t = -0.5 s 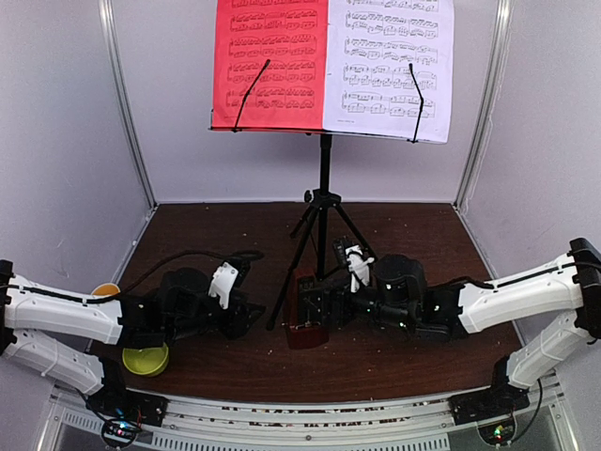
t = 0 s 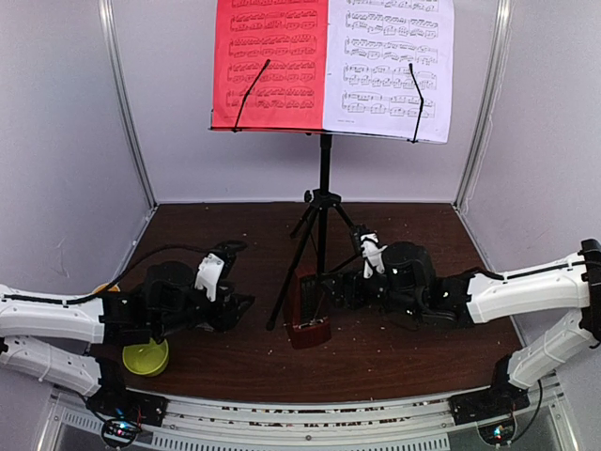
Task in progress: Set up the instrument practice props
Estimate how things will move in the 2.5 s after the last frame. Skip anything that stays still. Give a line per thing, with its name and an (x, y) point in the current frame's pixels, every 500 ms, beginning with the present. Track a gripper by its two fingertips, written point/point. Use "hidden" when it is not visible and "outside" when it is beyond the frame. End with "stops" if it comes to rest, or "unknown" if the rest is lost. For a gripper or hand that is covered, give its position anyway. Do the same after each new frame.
left gripper: (254, 299)/(242, 295) (228, 285)/(218, 283) (224, 283)/(213, 279) (220, 278)/(207, 272) (217, 273)/(202, 266) (214, 271)/(197, 262)
right gripper: (320, 283)/(327, 276) (352, 294)/(359, 288) (387, 267)/(387, 261) (399, 269)/(399, 264) (411, 271)/(411, 267) (419, 274)/(421, 270)

